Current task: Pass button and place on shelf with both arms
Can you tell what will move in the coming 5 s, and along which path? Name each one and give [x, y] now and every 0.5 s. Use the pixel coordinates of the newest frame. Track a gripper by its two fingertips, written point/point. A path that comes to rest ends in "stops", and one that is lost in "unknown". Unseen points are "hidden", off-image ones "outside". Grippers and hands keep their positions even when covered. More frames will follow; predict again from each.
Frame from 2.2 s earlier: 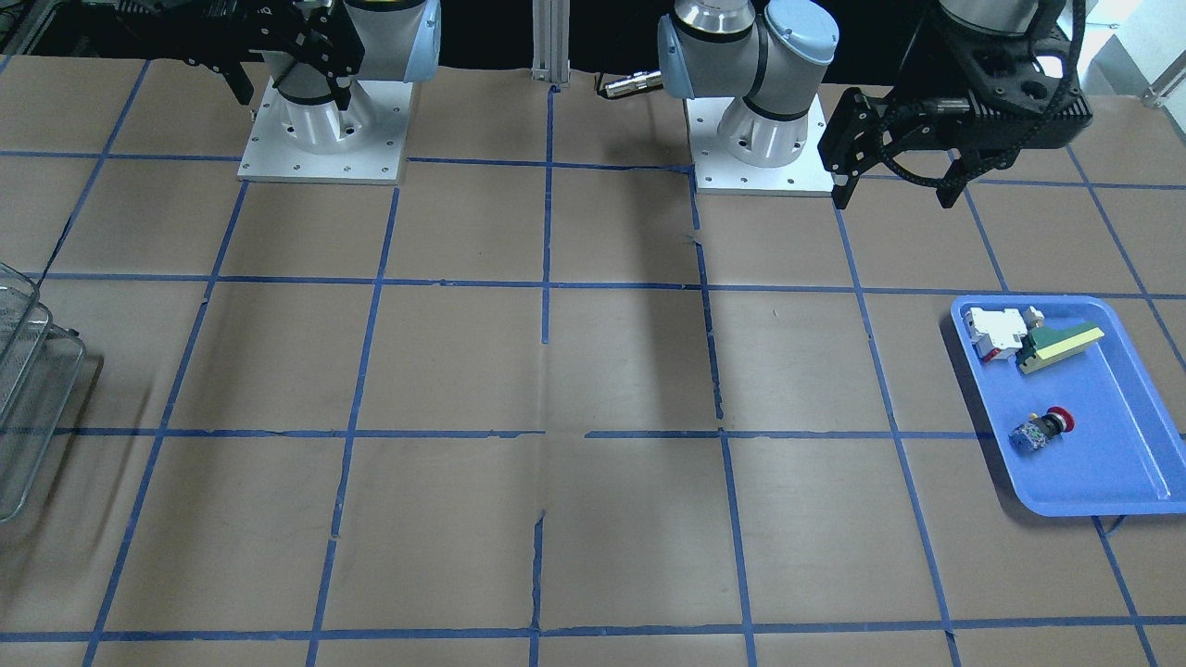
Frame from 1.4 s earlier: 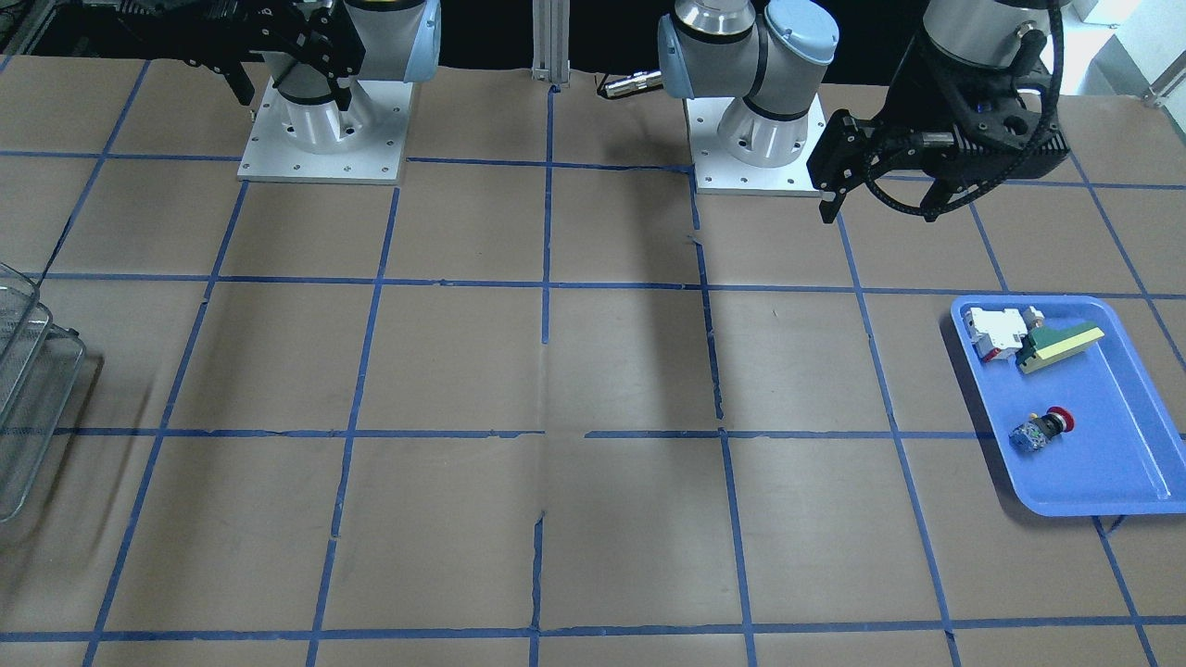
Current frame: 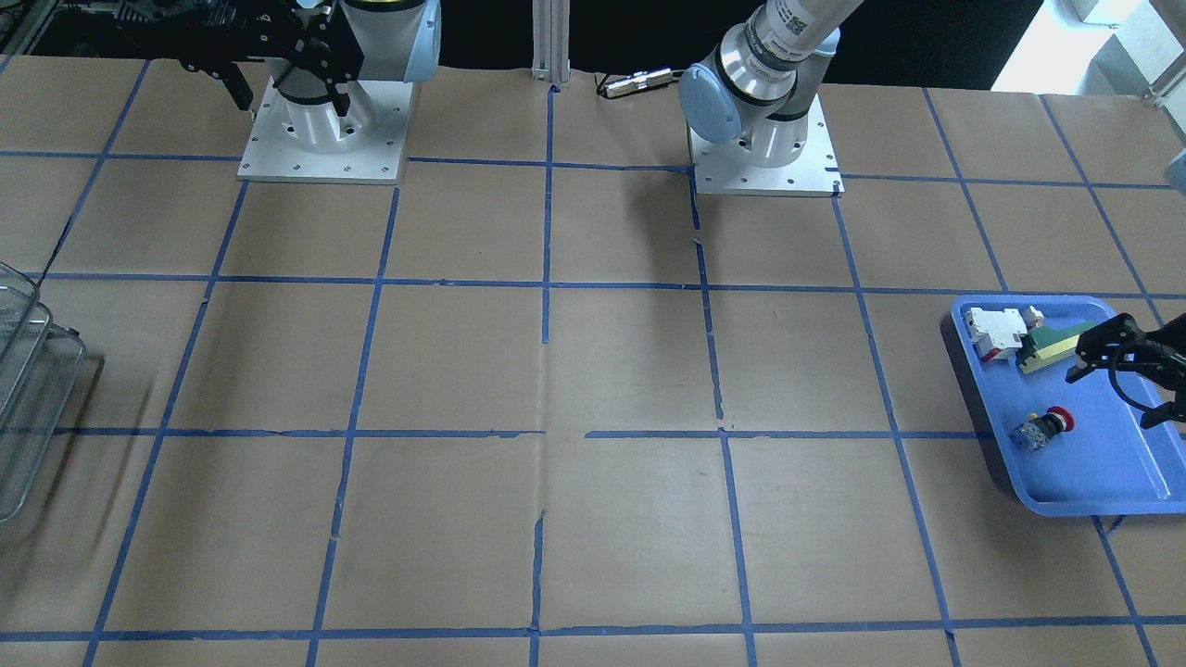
red push button: [1041, 428] [1041, 428] [1041, 428] [1041, 428] [1041, 428] [1041, 428] [1045, 424] [1044, 416] [998, 369] [920, 320] [786, 270]
robot's left gripper: [1138, 419]/[1069, 378] [1116, 437]/[1060, 387] [1088, 441]/[1037, 392] [1078, 441]/[1031, 393] [1080, 444]/[1034, 396] [1080, 441]/[1036, 395] [1068, 433]/[1041, 404] [1073, 424]/[1051, 401] [1063, 384]/[1041, 358] [948, 331]/[932, 300] [782, 287]/[774, 254]
robot's right gripper: [339, 114]/[251, 107] [327, 125]/[240, 116] [320, 128]/[236, 116] [318, 129]/[236, 112] [315, 133]/[235, 113] [329, 137]/[262, 116] [390, 139]/[351, 109] [409, 158]/[385, 117] [402, 196]/[394, 145] [405, 214]/[406, 158] [391, 251]/[404, 179]

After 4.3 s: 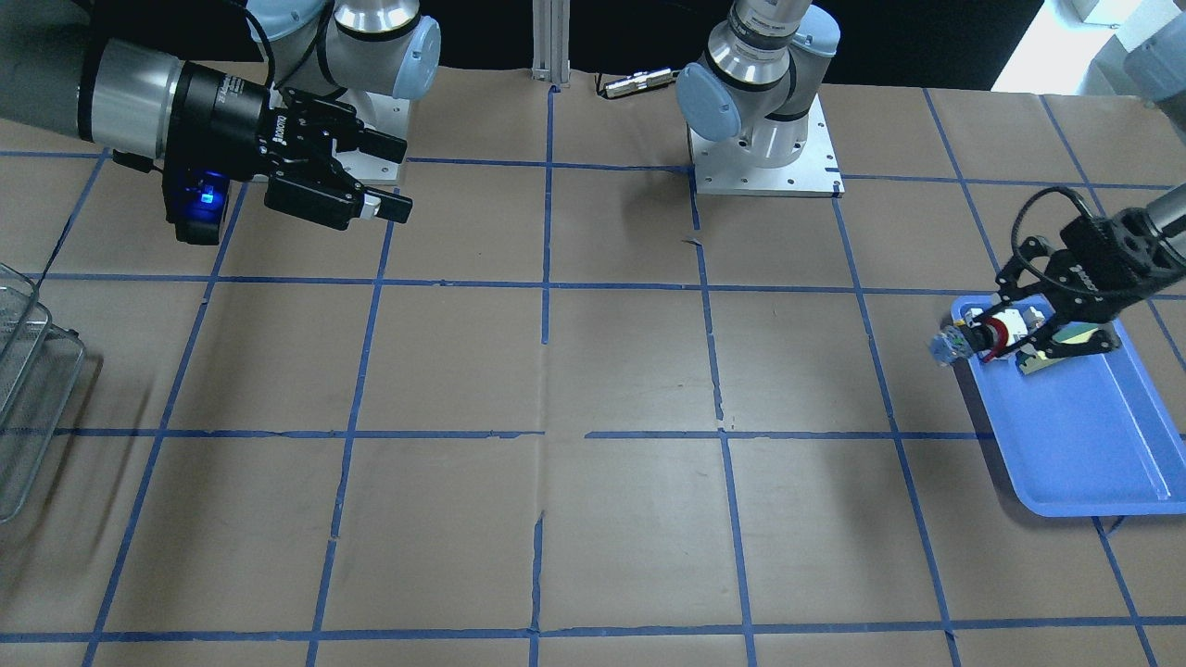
red push button: [969, 339] [836, 289] [702, 239] [584, 196] [575, 209] [565, 222] stops
robot's left gripper: [999, 355]/[979, 326] [848, 303]/[837, 271] [692, 253]/[689, 221] [615, 231]/[617, 200] [601, 252]/[598, 219] stops
robot's right gripper: [406, 209]/[403, 154] [395, 239]/[404, 173] [398, 262]/[412, 187] [411, 265]/[429, 195] [438, 228]/[452, 163] [472, 214]/[479, 148] [506, 216]/[508, 151] [523, 230]/[520, 163] [519, 240]/[519, 171] [523, 254]/[523, 184] [532, 249]/[530, 180]

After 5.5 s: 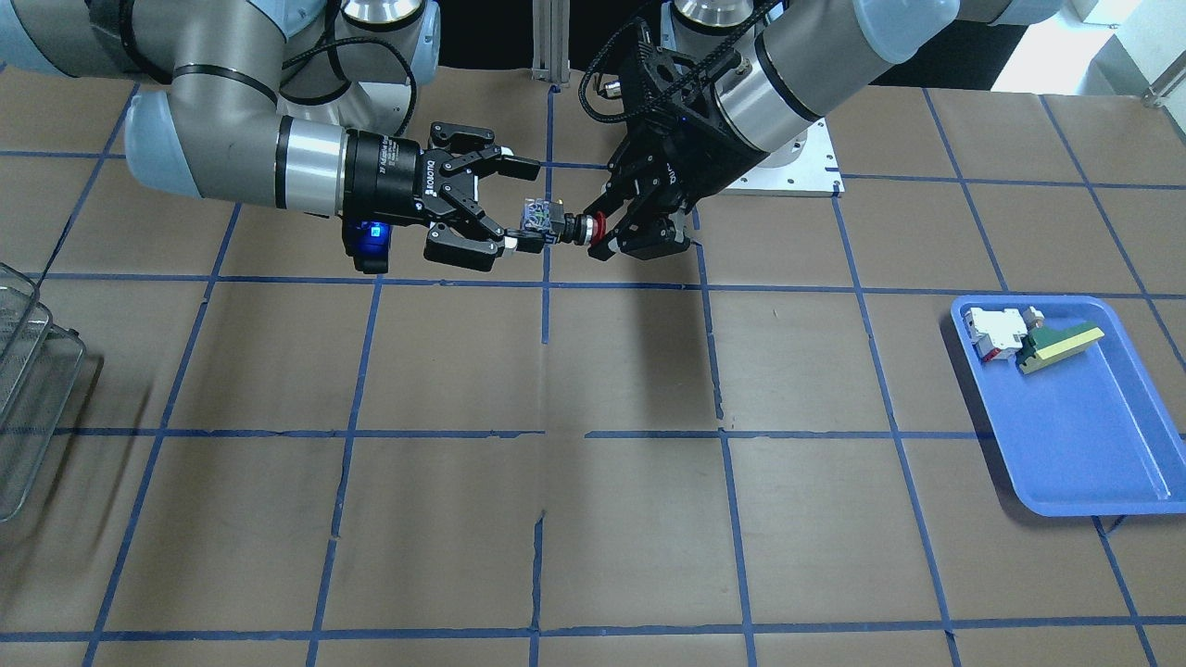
red push button: [563, 224] [565, 216] [565, 213] [565, 213] [555, 218] [538, 227] [520, 237] [344, 237] [162, 237] hidden hidden
robot's left gripper: [593, 254]/[589, 221] [593, 255]/[589, 222] [593, 254]/[589, 222] [593, 254]/[589, 222] [595, 261]/[590, 220] [608, 273]/[597, 200] [682, 294]/[657, 219] [816, 327]/[768, 256] [885, 365]/[814, 304] [905, 371]/[820, 329] [912, 293]/[824, 277]
robot's right gripper: [537, 241]/[534, 174] [542, 236]/[538, 176] [549, 223]/[547, 190] [548, 223]/[546, 190] [545, 224]/[543, 193] [542, 226]/[541, 195] [498, 241]/[497, 214] [395, 251]/[376, 238] [178, 224]/[137, 221] outside outside

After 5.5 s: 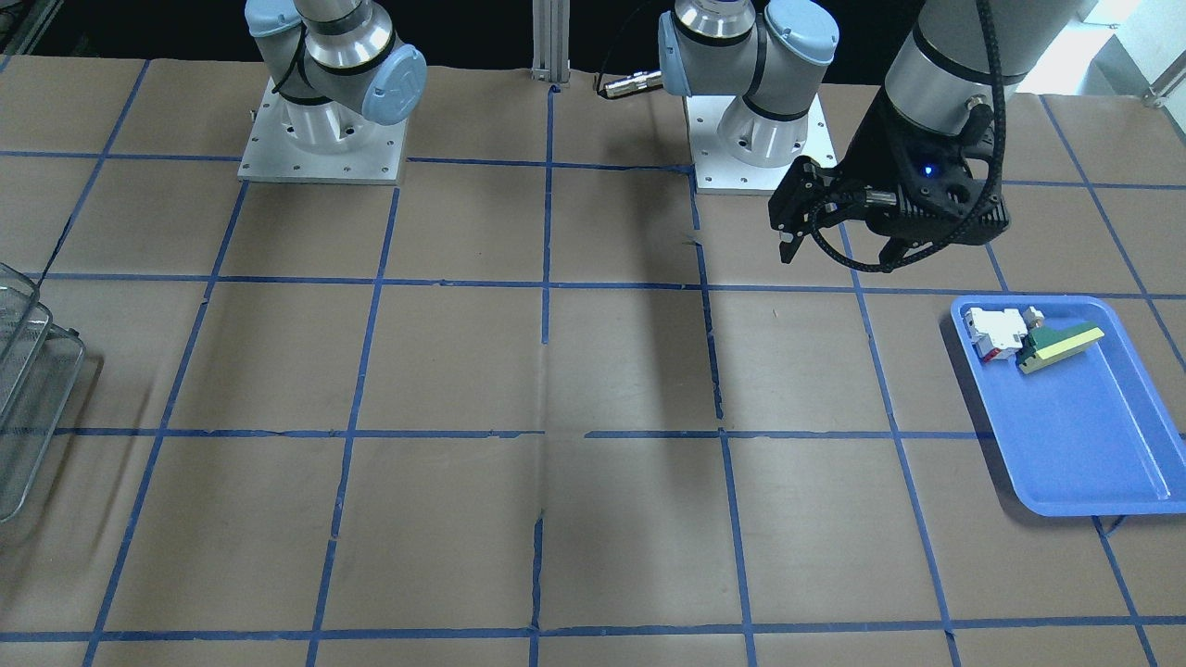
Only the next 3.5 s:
robot's right gripper: outside outside outside outside outside [95, 256]/outside [324, 226]/[236, 214] [361, 187]/[273, 178]

